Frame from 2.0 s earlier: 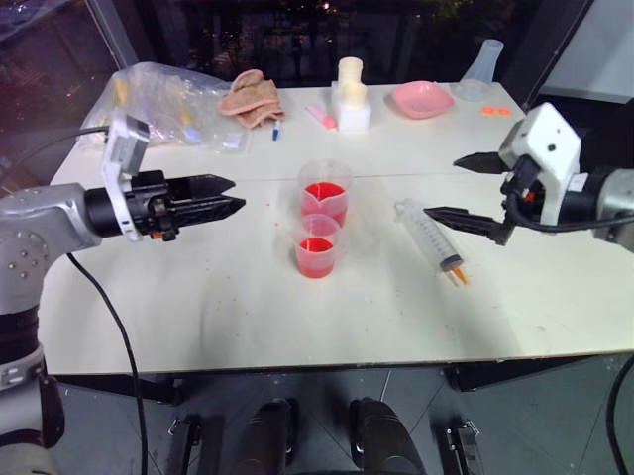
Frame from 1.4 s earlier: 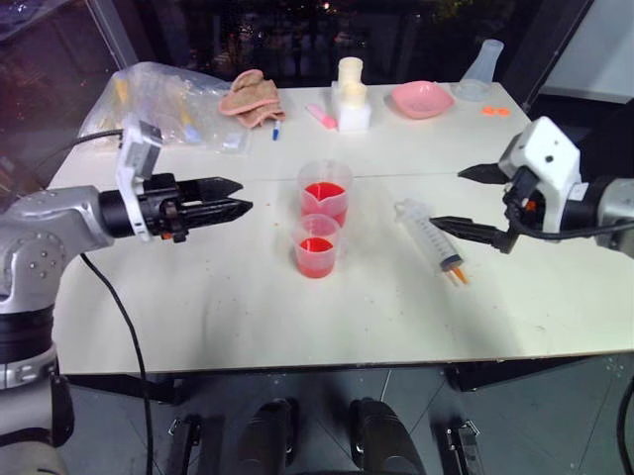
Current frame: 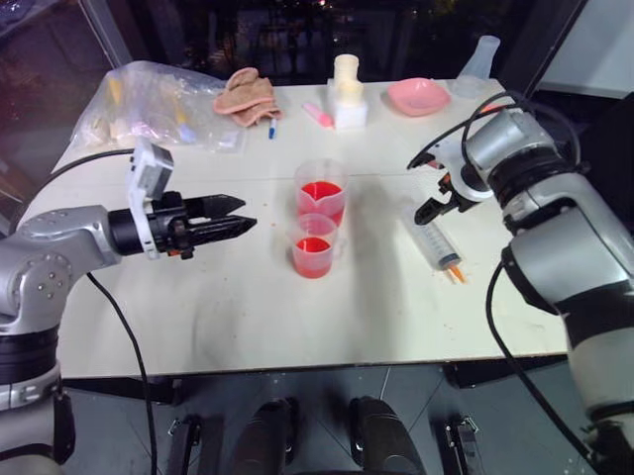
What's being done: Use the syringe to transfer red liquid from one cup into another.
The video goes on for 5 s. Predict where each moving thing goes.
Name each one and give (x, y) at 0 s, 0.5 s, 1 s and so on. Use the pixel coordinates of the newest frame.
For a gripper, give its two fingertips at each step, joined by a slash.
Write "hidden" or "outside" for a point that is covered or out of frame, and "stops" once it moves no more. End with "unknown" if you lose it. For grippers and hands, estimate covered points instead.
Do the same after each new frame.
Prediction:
clear syringe with orange tip: (430, 237) (422, 233) (422, 233) (429, 218) (373, 51) (321, 81) (312, 123) (310, 149) (307, 155) (305, 158) (307, 161)
left gripper: (258, 221)/(246, 203) (253, 220)/(241, 202) (251, 223)/(238, 204) (247, 192)/(234, 174) (244, 123)/(232, 106) (245, 100)/(233, 83) (270, 100)/(258, 84) (285, 110)/(272, 94) (303, 119)/(291, 103) (311, 122)/(296, 107) (317, 125)/(306, 115)
right gripper: (416, 222)/(453, 194) (404, 223)/(436, 203) (401, 229)/(425, 215) (409, 209)/(432, 199) (354, 42)/(386, 35) (301, 72)/(334, 65) (293, 112)/(324, 105) (292, 137)/(323, 131) (288, 142)/(318, 137) (287, 148)/(316, 142) (289, 151)/(317, 145)

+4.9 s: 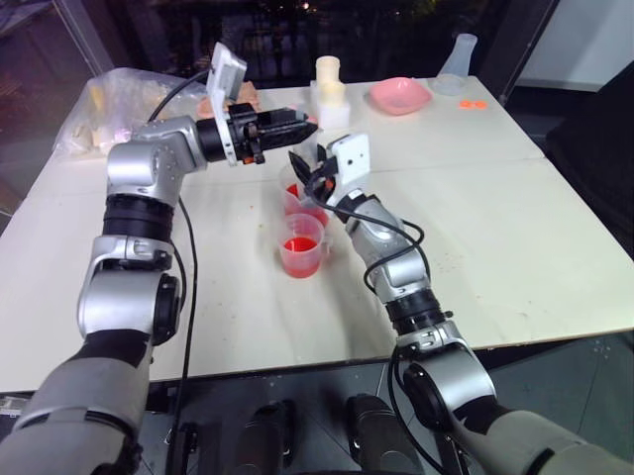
clear syringe with orange tip: (307, 160) (307, 161) (308, 162) (308, 160) (307, 156) (305, 153) (300, 149) (306, 110) (295, 112) (290, 150) (286, 162)
left gripper: (318, 127)/(306, 115) (314, 121)/(308, 117) (315, 119)/(309, 115) (316, 113)/(310, 109) (315, 105)/(309, 101) (321, 101)/(310, 92) (291, 94)/(281, 84) (234, 102)/(223, 93) (248, 86)/(237, 79) (263, 80)/(253, 69) (262, 91)/(252, 81)
right gripper: (288, 150)/(317, 144) (290, 152)/(319, 146) (290, 153)/(320, 148) (291, 154)/(321, 149) (290, 155)/(320, 150) (288, 153)/(318, 148) (284, 152)/(314, 146) (288, 112)/(320, 105) (271, 119)/(311, 106) (269, 156)/(306, 141) (267, 168)/(303, 153)

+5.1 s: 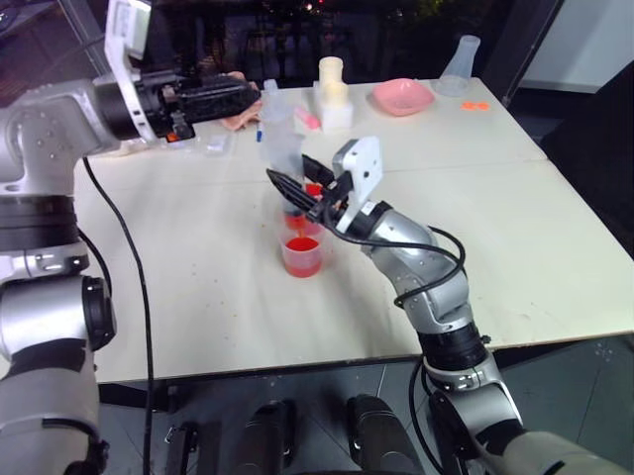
clear syringe with orange tip: (285, 163) (285, 167) (291, 171) (297, 171) (297, 174) (296, 178) (295, 179) (294, 176) (311, 135) (340, 100) (362, 153)
left gripper: (261, 94)/(251, 84) (268, 104)/(260, 94) (290, 110)/(281, 99) (297, 109)/(289, 103) (298, 115)/(290, 109) (298, 122)/(291, 115) (298, 124)/(291, 118) (298, 122)/(288, 111) (268, 139)/(262, 125) (253, 169)/(245, 155) (258, 186)/(250, 171)
right gripper: (266, 169)/(302, 154) (266, 174)/(301, 158) (271, 177)/(305, 161) (278, 175)/(312, 161) (276, 175)/(310, 161) (275, 174)/(308, 160) (274, 173)/(307, 159) (272, 168)/(307, 154) (291, 122)/(326, 109) (323, 82)/(356, 71) (341, 143)/(373, 131)

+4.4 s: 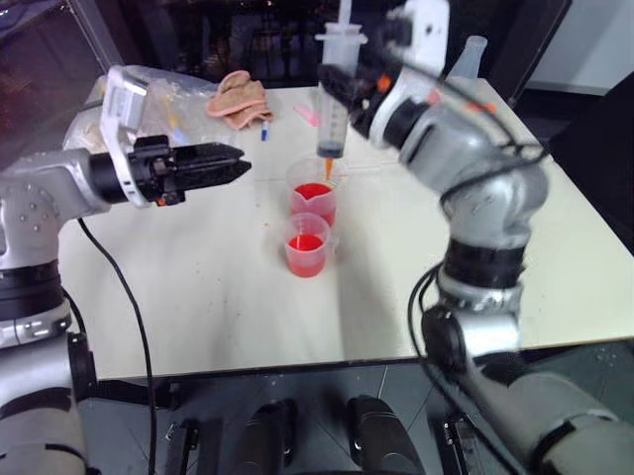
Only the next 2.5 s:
clear syringe with orange tip: (336, 89) (358, 142) (379, 196) (396, 229) stops
left gripper: (252, 165)/(245, 152) (257, 182)/(249, 168) (262, 200)/(253, 183) (263, 213)/(256, 195) (258, 200)/(251, 183) (254, 203)/(248, 185)
right gripper: (319, 69)/(353, 59) (337, 131)/(370, 119) (356, 192)/(387, 179) (367, 224)/(403, 209) (415, 196)/(449, 175) (418, 220)/(444, 192)

